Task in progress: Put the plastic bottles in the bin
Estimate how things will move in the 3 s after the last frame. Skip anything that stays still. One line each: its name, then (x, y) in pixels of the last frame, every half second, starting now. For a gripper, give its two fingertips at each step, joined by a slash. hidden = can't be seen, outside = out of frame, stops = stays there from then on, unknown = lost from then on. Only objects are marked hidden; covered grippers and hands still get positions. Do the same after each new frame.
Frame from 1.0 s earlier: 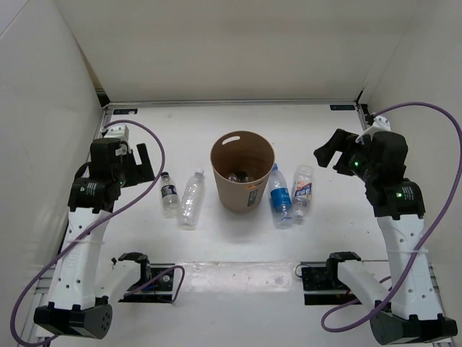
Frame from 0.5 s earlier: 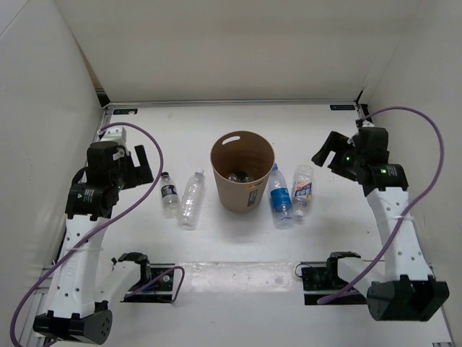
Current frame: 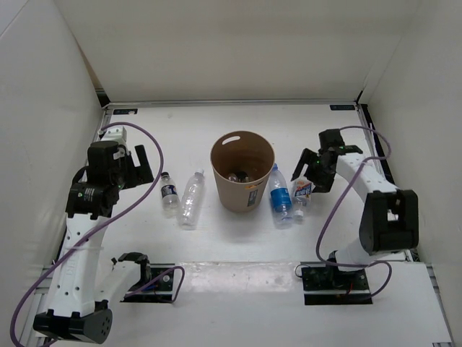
clear bottle with blue and orange label: (302, 192) (298, 192) (296, 194) (299, 161) (299, 128) (270, 119) (265, 126)
bottle with blue label and blue cap: (279, 197) (272, 197) (272, 197) (278, 197) (285, 198) (294, 201) (294, 200)
robot's right gripper: (293, 180)/(312, 190) (289, 182)/(307, 191) (291, 184)/(304, 192) (318, 154)/(333, 163) (293, 123)/(313, 126) (261, 117)/(282, 116) (256, 129)/(274, 130)

